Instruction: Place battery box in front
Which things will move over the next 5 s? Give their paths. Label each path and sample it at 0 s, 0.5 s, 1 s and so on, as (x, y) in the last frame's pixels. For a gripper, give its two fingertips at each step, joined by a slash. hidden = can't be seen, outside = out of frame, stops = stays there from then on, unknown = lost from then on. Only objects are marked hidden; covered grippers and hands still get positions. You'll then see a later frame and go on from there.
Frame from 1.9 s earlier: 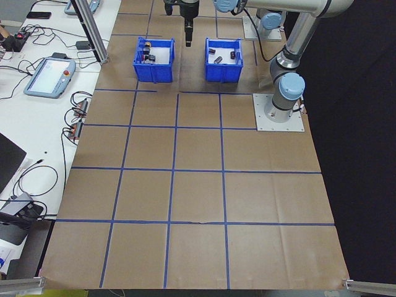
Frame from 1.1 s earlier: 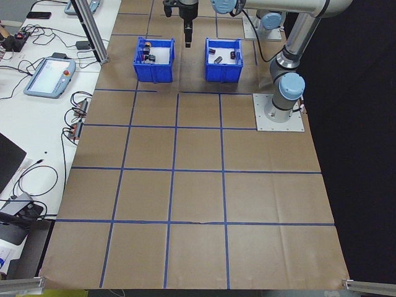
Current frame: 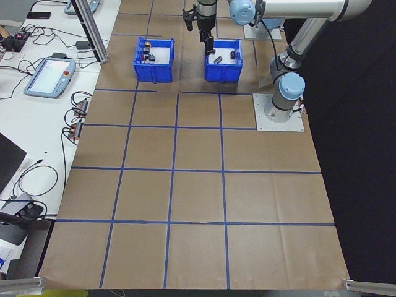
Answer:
blue bin with dark batteries: (223, 60) (223, 60) (223, 60) (223, 60) (223, 60) (223, 60) (223, 60) (223, 60) (219, 61) (211, 62) (204, 63)
blue bin with colored push buttons: (154, 60) (154, 60) (154, 60) (154, 60) (154, 60) (154, 60) (154, 60) (154, 60) (153, 53) (150, 41) (147, 29)
right gripper: (211, 54)/(205, 45) (225, 52)/(212, 45) (237, 52)/(220, 46) (243, 52)/(225, 48) (249, 53)/(231, 51) (247, 55)/(231, 53) (246, 57)/(231, 56) (243, 58)/(235, 57) (237, 59)/(233, 59) (231, 60)/(227, 60) (224, 62)/(220, 61)
left gripper: outside outside outside outside (152, 38)/(170, 40) (159, 46)/(176, 47) (165, 54)/(182, 55) (168, 57)/(181, 57) (168, 49)/(176, 50) (166, 35)/(172, 35) (163, 21)/(168, 21)

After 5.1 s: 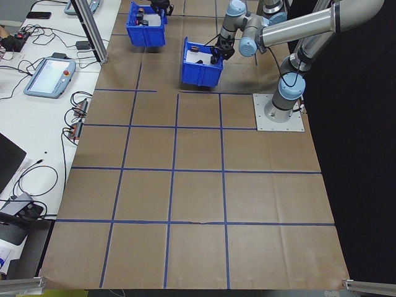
blue bin with dark batteries: (202, 63) (179, 67) (165, 61) (153, 54) (152, 54) (152, 54) stops
blue bin with colored push buttons: (147, 25) (153, 9) (166, 4) (180, 1) (189, 5) (196, 10) (203, 15) (206, 21) (209, 27) (211, 34) (211, 43)
right gripper: (222, 62)/(218, 61) (199, 66)/(196, 66) (185, 61)/(182, 60) (173, 54)/(169, 53) (171, 51)/(167, 51) (171, 50)/(167, 50) (171, 49)/(168, 48) (174, 47)/(166, 44) (177, 45)/(163, 39) (177, 44)/(164, 37) (173, 47)/(167, 40)
left gripper: (163, 17)/(167, 17) outside outside outside outside outside (218, 7)/(222, 7) (221, 13)/(224, 13) (224, 19)/(227, 19) (225, 26)/(230, 26) (225, 34)/(232, 34)

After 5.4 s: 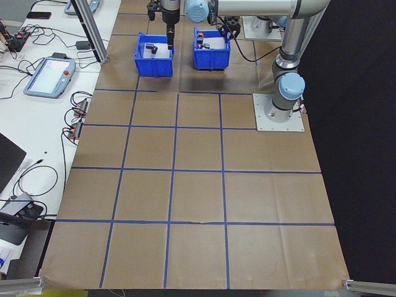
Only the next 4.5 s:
right gripper: (170, 50)/(170, 41) (170, 49)/(170, 41) (171, 49)/(171, 41) (180, 48)/(180, 40) (193, 46)/(193, 38) (198, 47)/(199, 39) (200, 49)/(201, 41) stops
left gripper: (225, 41)/(235, 40) (222, 34)/(234, 35) (218, 27)/(234, 29) outside outside outside outside outside outside outside

